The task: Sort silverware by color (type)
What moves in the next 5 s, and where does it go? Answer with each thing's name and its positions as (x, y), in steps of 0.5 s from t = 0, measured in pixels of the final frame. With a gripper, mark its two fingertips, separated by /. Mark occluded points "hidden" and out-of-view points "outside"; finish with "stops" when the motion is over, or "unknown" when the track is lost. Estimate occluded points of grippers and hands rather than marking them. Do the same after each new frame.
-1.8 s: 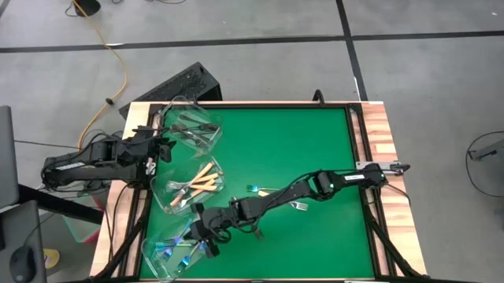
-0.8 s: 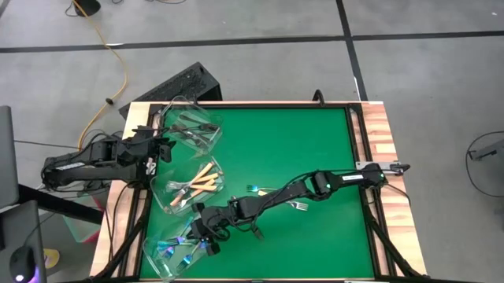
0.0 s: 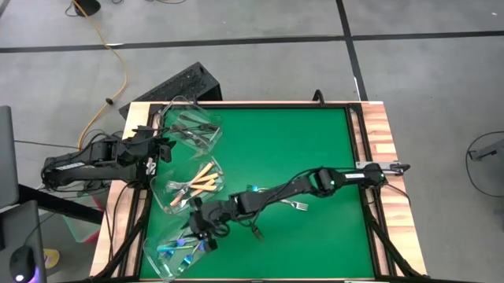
robot's left gripper: (169, 140)/(175, 142) (169, 140)/(175, 142) (169, 139)/(175, 141) (168, 138)/(174, 140) (167, 135)/(173, 136) (167, 136)/(173, 136) (186, 151)/(184, 157) (167, 166)/(161, 171) (177, 173)/(168, 176) (177, 190)/(169, 192) (170, 167)/(168, 172)
robot's right gripper: (183, 238)/(181, 229) (183, 202)/(181, 193) (220, 170)/(220, 162) (256, 170)/(257, 164) (259, 174)/(261, 167) (242, 188)/(245, 181) (237, 203)/(239, 196) (244, 210)/(246, 203) (243, 217)/(246, 210) (238, 219)/(242, 212) (240, 224)/(246, 215)

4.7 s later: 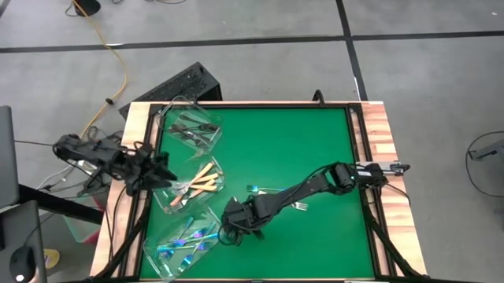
black fork: (248, 219) (248, 219) (248, 219) (249, 217) (250, 216) (251, 215) (253, 208) (255, 204) stops
robot's left gripper: (176, 181)/(171, 185) (165, 170)/(164, 174) (158, 173)/(158, 178) (154, 174)/(153, 178) (162, 175)/(161, 180) (166, 175)/(165, 180) stops
robot's right gripper: (236, 225)/(241, 216) (242, 225)/(248, 216) (243, 219)/(249, 209) (238, 219)/(244, 210) (242, 216)/(247, 211) (244, 211)/(244, 211) (245, 205)/(245, 205) (249, 205)/(250, 202) (254, 209)/(257, 201) (256, 210)/(259, 202) (260, 213)/(263, 206)

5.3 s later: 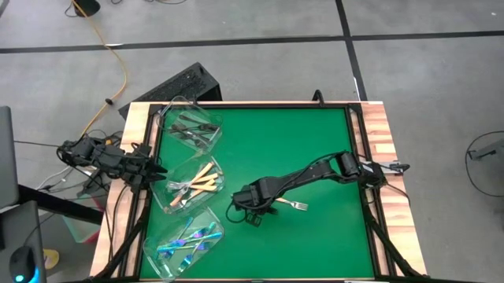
black fork: (257, 202) (256, 204) (255, 207) (248, 193) (243, 155) (235, 115) (219, 100) (202, 97) (191, 100) (187, 108) (187, 117)
iridescent blue fork: hidden hidden (268, 189) (269, 187) (271, 182) (272, 177) stops
robot's right gripper: (263, 211)/(264, 209) (264, 212)/(264, 212) (258, 214)/(258, 213) (245, 197)/(246, 197) (252, 161)/(252, 161) (228, 118)/(229, 118) (213, 97)/(213, 97) (209, 98)/(209, 98) (194, 101)/(194, 101) (193, 110)/(193, 110) (195, 124)/(195, 124)

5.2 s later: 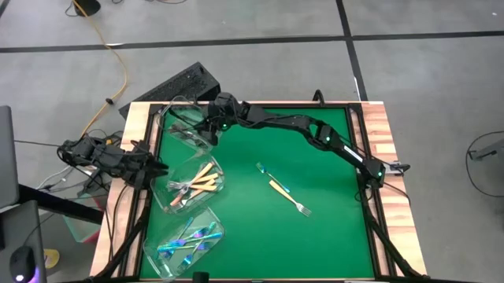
black fork: (187, 123) (189, 129) (189, 129) (189, 132) (190, 134) stops
robot's right gripper: (194, 127)/(194, 126) (196, 133)/(196, 133) (196, 134)/(196, 133) (196, 134)/(196, 132) (196, 134)/(196, 130) (193, 123)/(194, 118) (198, 102)/(200, 96) (233, 89)/(236, 84) (263, 122)/(266, 118) (265, 142)/(268, 137) (276, 129)/(278, 123)

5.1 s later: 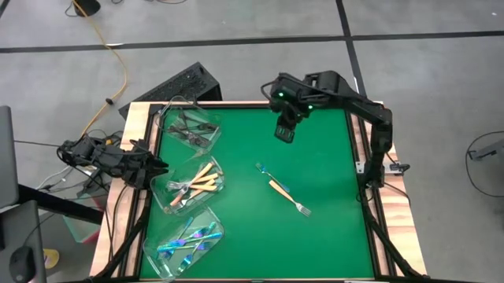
robot's right gripper: (278, 127)/(280, 121) (284, 139)/(287, 134) (276, 160)/(278, 156) (273, 178)/(276, 174) (279, 175)/(282, 170) (278, 182)/(281, 177) (282, 195)/(287, 185) (288, 205)/(295, 195) (290, 205)/(297, 195) (290, 205)/(296, 196) (296, 206)/(301, 200)

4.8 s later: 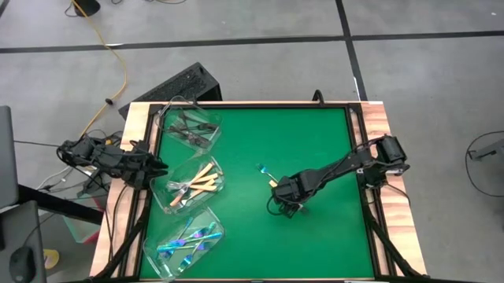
fork with wooden handle: (288, 197) (291, 195) (282, 196) (261, 174) (235, 132) (226, 103) (225, 92) (211, 94) (193, 107) (185, 124) (181, 138)
robot's right gripper: (294, 207)/(301, 199) (299, 205)/(299, 204) (290, 207)/(291, 207) (270, 186)/(270, 186) (234, 141)/(234, 141) (226, 110)/(226, 110) (225, 102)/(225, 102) (212, 98)/(212, 97) (191, 111)/(191, 111) (187, 128)/(187, 128) (181, 141)/(181, 140)

